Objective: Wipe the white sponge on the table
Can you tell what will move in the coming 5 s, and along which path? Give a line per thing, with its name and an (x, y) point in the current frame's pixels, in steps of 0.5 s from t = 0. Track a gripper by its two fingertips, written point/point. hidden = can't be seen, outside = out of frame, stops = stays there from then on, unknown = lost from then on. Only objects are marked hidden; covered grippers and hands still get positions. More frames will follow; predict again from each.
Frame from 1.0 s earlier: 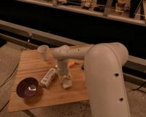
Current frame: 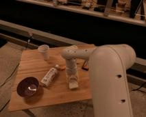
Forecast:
white sponge: (73, 84) (72, 80) (70, 77) (67, 76) (66, 79) (68, 83) (70, 85) (71, 83) (70, 78) (69, 77) (68, 77)
robot's right gripper: (72, 82)/(73, 82) (72, 78)/(73, 78) (69, 76)/(70, 76) (64, 76)/(65, 76) (61, 80)/(62, 80) (63, 84)/(64, 84) (68, 85)/(69, 85) (72, 81)/(73, 81) (71, 78)/(72, 77) (67, 77)/(72, 76) (64, 78)/(74, 75)

